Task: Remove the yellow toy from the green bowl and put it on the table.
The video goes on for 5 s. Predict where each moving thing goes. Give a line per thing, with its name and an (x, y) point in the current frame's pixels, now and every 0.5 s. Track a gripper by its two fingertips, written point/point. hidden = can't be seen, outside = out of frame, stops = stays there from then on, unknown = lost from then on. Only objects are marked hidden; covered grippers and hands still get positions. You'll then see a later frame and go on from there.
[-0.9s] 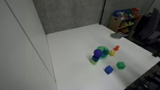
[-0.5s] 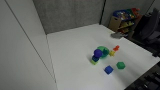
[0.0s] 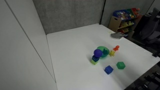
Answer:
gripper: (159, 18)/(155, 22) (141, 24)/(137, 28) (124, 31)/(120, 33) (113, 36)/(109, 38) (108, 42)/(103, 44) (104, 45)/(100, 47) (102, 49)/(99, 51) (101, 49)/(98, 51) (100, 50)/(98, 51) (99, 50)/(98, 51) (99, 47)/(97, 48)

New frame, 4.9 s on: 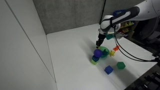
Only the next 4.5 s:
yellow toy figure: (99, 49) (99, 44) (105, 39) (113, 41) (121, 46) (123, 50) (125, 54) (126, 56) stops
gripper: (99, 48)/(97, 49) (99, 42)/(97, 43) (105, 37)/(103, 37) (113, 38)/(112, 39) (121, 43)/(120, 44) (126, 41)/(122, 43) (127, 37)/(123, 39) (128, 32)/(123, 35) (132, 29)/(127, 32) (143, 23)/(138, 26)

